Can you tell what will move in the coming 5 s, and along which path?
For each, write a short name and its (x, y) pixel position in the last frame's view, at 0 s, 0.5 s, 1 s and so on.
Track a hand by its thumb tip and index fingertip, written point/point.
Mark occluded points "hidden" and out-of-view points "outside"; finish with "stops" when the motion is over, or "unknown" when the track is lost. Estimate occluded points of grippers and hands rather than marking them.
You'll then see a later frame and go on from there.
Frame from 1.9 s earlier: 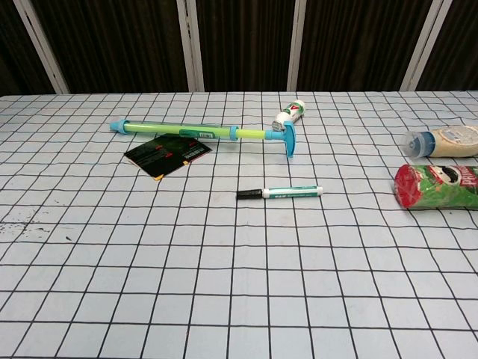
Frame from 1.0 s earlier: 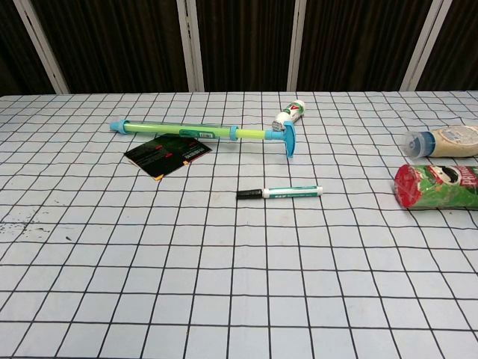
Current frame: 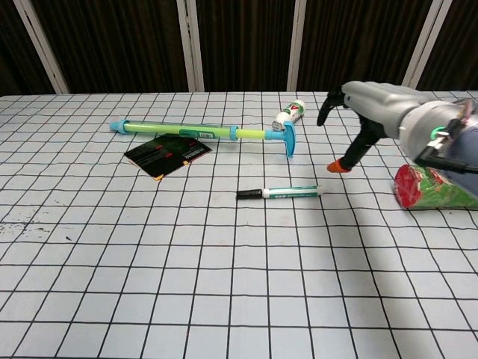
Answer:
green and white marker: (288, 192) (288, 192) (288, 192) (289, 192) (289, 191) (289, 192) (288, 192) (284, 185) (294, 147) (290, 115) (251, 119)
black marker cap: (249, 194) (249, 194) (249, 194) (250, 195) (251, 196) (251, 196) (250, 194) (244, 188) (244, 146) (232, 113) (187, 118)
left robot hand: outside outside outside outside outside outside outside outside outside (0, 108)/(13, 59) (33, 121)/(54, 70)
right robot hand: (330, 168)/(320, 123) (310, 180)/(305, 147) (295, 188)/(294, 166) (295, 193)/(294, 175) (296, 197)/(297, 181) (297, 199)/(298, 185) (296, 198)/(297, 185) (292, 192)/(294, 180) (303, 156)/(305, 141) (299, 125)/(304, 107) (263, 130)/(268, 111)

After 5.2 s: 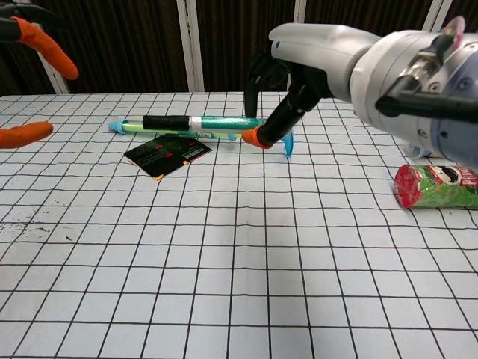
green and white marker: (233, 123) (218, 123) (192, 126) (166, 137) (182, 138) (183, 140) (182, 140) (182, 140) (182, 142) (185, 145) (188, 144)
black marker cap: (166, 123) (149, 123) (120, 126) (90, 132) (110, 135) (111, 142) (111, 142) (111, 141) (111, 144) (115, 143) (119, 144)
left robot hand: (49, 128)/(74, 76) (84, 141)/(108, 90) (95, 145)/(116, 101) (99, 144)/(112, 110) (98, 147)/(111, 113) (103, 151)/(114, 119) (108, 154)/(119, 124) (113, 156)/(124, 127) (115, 157)/(122, 131) (111, 153)/(115, 134) (103, 155)/(112, 128)
right robot hand: (245, 135)/(251, 116) (229, 135)/(236, 115) (203, 135)/(211, 116) (178, 150)/(187, 130) (193, 148)/(201, 129) (193, 150)/(201, 131) (192, 150)/(201, 131) (193, 149)/(201, 130) (193, 152)/(201, 133) (196, 154)/(204, 136) (198, 154)/(206, 135)

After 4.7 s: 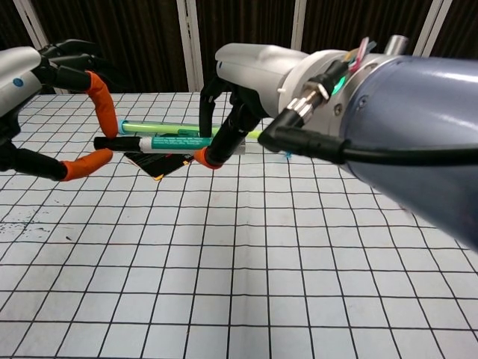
green and white marker: (187, 145) (189, 144) (189, 140) (190, 140) (189, 141) (188, 141) (191, 142) (192, 142) (192, 141) (208, 135) (234, 142)
black marker cap: (117, 144) (120, 145) (120, 141) (120, 142) (118, 142) (117, 140) (121, 143) (123, 143) (122, 141) (99, 137) (57, 144)
left robot hand: (109, 153)/(111, 135) (99, 156)/(113, 124) (96, 160)/(114, 126) (103, 159)/(115, 133) (108, 156)/(117, 132) (111, 153)/(120, 129) (115, 154)/(123, 131) (117, 154)/(123, 132) (115, 151)/(120, 130) (93, 147)/(96, 126) (50, 154)/(52, 133)
right robot hand: (197, 155)/(205, 136) (199, 153)/(207, 135) (199, 149)/(208, 131) (199, 149)/(208, 131) (199, 150)/(208, 132) (199, 151)/(208, 132) (201, 152)/(210, 133) (203, 151)/(212, 133) (204, 150)/(213, 132) (221, 144)/(230, 126) (246, 150)/(255, 134)

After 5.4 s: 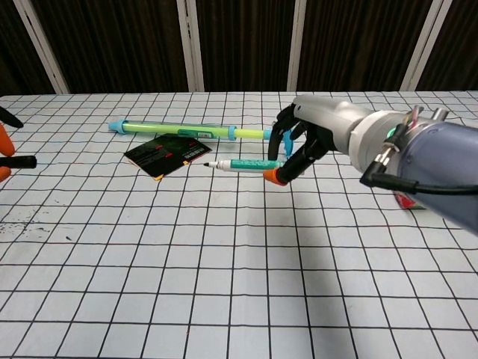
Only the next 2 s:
green and white marker: (253, 166) (272, 192) (292, 205) stops
black marker cap: (15, 162) (26, 196) (16, 220) (10, 226) (10, 226)
left robot hand: (7, 171)/(10, 153) (23, 199)/(29, 167) (27, 209)/(40, 129) outside outside
right robot hand: (266, 174)/(273, 159) (282, 199)/(284, 177) (322, 188)/(321, 131) (361, 159)/(366, 85) outside

